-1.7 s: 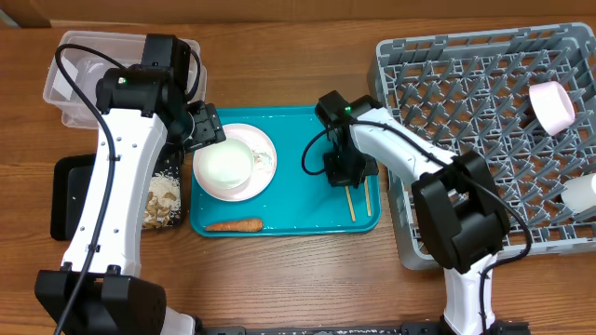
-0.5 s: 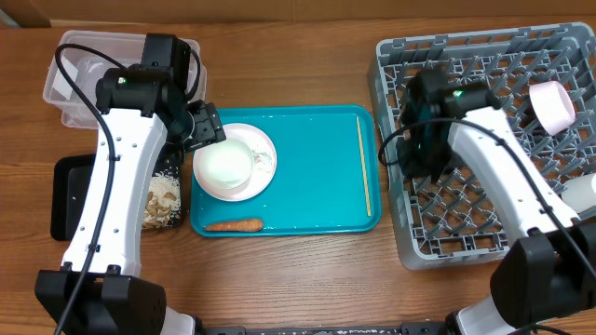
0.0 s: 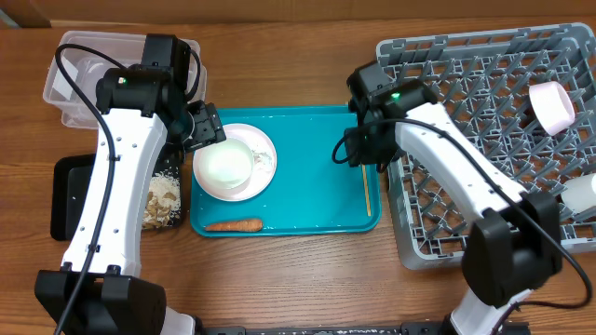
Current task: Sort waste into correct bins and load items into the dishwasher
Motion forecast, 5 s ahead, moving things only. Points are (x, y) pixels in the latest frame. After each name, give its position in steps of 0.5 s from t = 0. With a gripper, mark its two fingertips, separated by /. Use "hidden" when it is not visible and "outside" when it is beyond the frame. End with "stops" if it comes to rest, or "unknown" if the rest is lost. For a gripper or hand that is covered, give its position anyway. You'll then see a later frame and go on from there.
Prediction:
wooden chopstick: (363, 166) (363, 166) (369, 159) (399, 125) (417, 105) hidden hidden hidden hidden hidden hidden
white bowl: (226, 163) (226, 163) (226, 163) (226, 163) (226, 163) (226, 163) (226, 163) (226, 164) (226, 169) (261, 148) (402, 74)
robot's left gripper: (175, 153)/(215, 137) (175, 153)/(215, 138) (175, 153)/(215, 138) (175, 153)/(215, 138) (175, 153)/(215, 138) (175, 154)/(215, 138) (118, 178)/(157, 154) (103, 187)/(139, 156) stops
robot's right gripper: (353, 159)/(373, 156) (356, 183)/(375, 183) (351, 191)/(365, 190) (362, 186)/(363, 186) (421, 166)/(421, 166) (409, 164)/(424, 162) (277, 155)/(296, 149) (243, 179)/(260, 177) (254, 175)/(261, 175) (263, 153)/(263, 153) (536, 56)/(536, 56)

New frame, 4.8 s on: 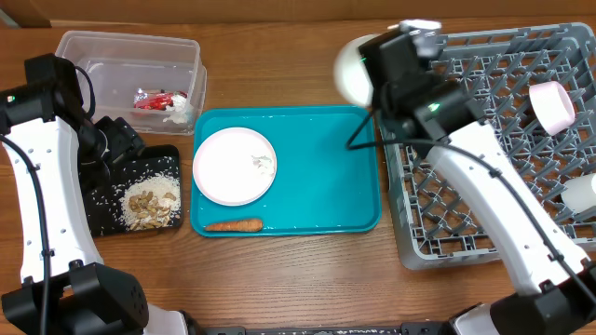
white bowl: (363, 71) (459, 79) (555, 87) (534, 87) (506, 96) hidden (480, 114) hidden hidden hidden hidden
crumpled white tissue: (262, 164) (262, 164) (262, 164) (262, 164) (262, 164) (262, 164) (262, 164) (262, 164) (262, 164) (259, 163) (242, 158)
robot's left gripper: (104, 185)/(139, 154) (104, 184)/(139, 153) (103, 183)/(139, 152) (103, 181)/(138, 150) (103, 181)/(138, 150) (103, 181)/(138, 150) (108, 180)/(143, 148) (207, 150)/(252, 140) (236, 163)/(275, 157) (252, 167)/(262, 165) (240, 161)/(240, 161)
robot's right gripper: (418, 76)/(418, 76) outside (565, 103)/(565, 103) (544, 100)/(544, 100) (523, 99)/(524, 99) (483, 131)/(493, 131) (416, 117)/(445, 121) (411, 136)/(441, 140) (417, 136)/(448, 141) stops

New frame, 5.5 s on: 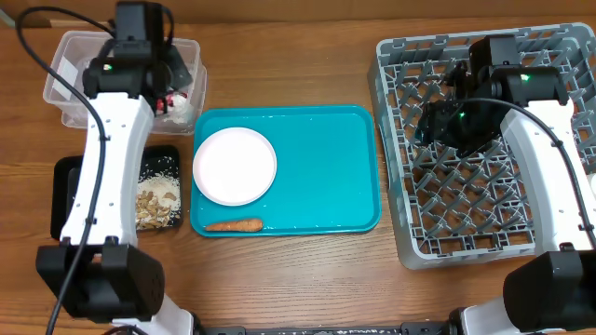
pale pink plate: (235, 167) (235, 167) (235, 167) (235, 167) (235, 167) (266, 159) (298, 151) (313, 150) (364, 121) (425, 86) (466, 65)
robot's left gripper: (162, 77)/(162, 77) (148, 86)/(164, 78) (153, 135)/(184, 123) (148, 149)/(178, 135) (107, 162)/(138, 141) stops
robot's right gripper: (417, 136)/(448, 141) (417, 136)/(448, 142) (414, 134)/(444, 140) (319, 132)/(350, 126) (267, 166)/(296, 157) (285, 166)/(293, 164) (337, 153)/(340, 153) (357, 152)/(357, 152) (368, 130)/(368, 130) (506, 70)/(506, 70) (495, 102)/(495, 102)

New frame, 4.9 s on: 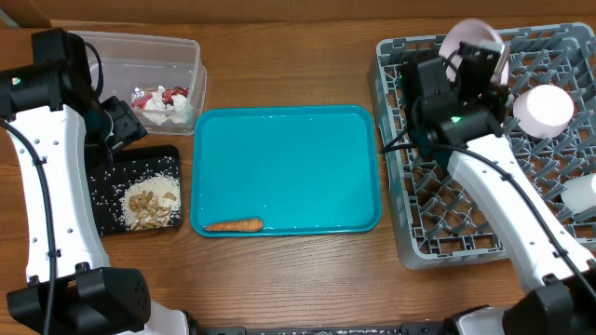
pale pink plate: (473, 58) (450, 76) (426, 86) (436, 71) (422, 74) (408, 78) (402, 80) stops
robot's left gripper: (107, 161)/(138, 139) (107, 161)/(138, 139) (106, 160)/(138, 139) (106, 160)/(138, 139) (106, 160)/(138, 139) (106, 160)/(138, 138) (106, 160)/(138, 138) (107, 161)/(141, 137) (196, 203)/(237, 178) (238, 226)/(270, 196) (238, 238)/(266, 205)
robot's right gripper: (503, 96)/(503, 96) (479, 107)/(479, 107) (441, 115)/(441, 115) (398, 128)/(408, 129) (500, 64)/(500, 64) (446, 72)/(446, 72) (421, 89)/(428, 90) (436, 102)/(448, 103) (388, 153)/(414, 149) stops

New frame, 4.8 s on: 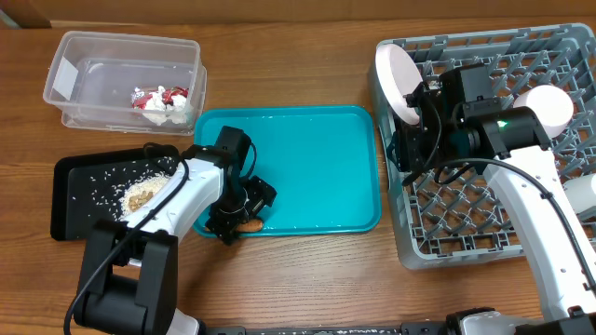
orange carrot: (235, 225) (235, 222) (234, 221) (233, 219) (236, 210) (237, 197) (224, 180) (182, 166) (109, 194) (102, 215) (105, 222)
robot's left gripper: (239, 239)/(268, 206) (243, 247)/(270, 214) (237, 229)/(266, 195) (235, 229)/(264, 197) (235, 217)/(255, 195) (239, 208)/(246, 201) (236, 206)/(242, 201) (177, 167)/(183, 162) (104, 206)/(108, 199) (103, 219)/(107, 213) (105, 230)/(116, 213)

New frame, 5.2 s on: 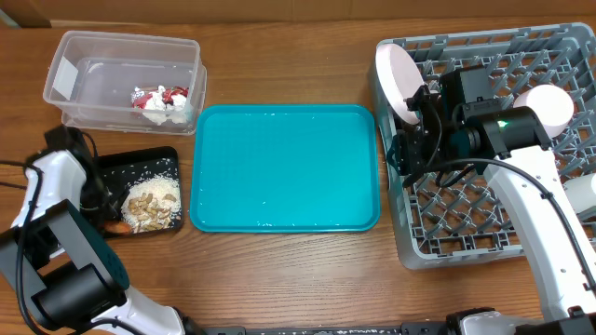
robot's left gripper: (101, 235)/(118, 210) (149, 143)/(195, 127) (177, 199)/(226, 189) (143, 218)/(199, 210) (143, 224)/(199, 215) (143, 224)/(198, 216) (143, 224)/(198, 216) (143, 224)/(198, 216) (143, 224)/(198, 216) (143, 215)/(196, 207) (159, 193)/(210, 194)
robot's right gripper: (389, 160)/(418, 156) (366, 104)/(406, 95) (410, 152)/(455, 159) (442, 180)/(494, 181) (441, 189)/(493, 191) (432, 175)/(484, 167) (421, 189)/(470, 179) (418, 193)/(467, 184) stops

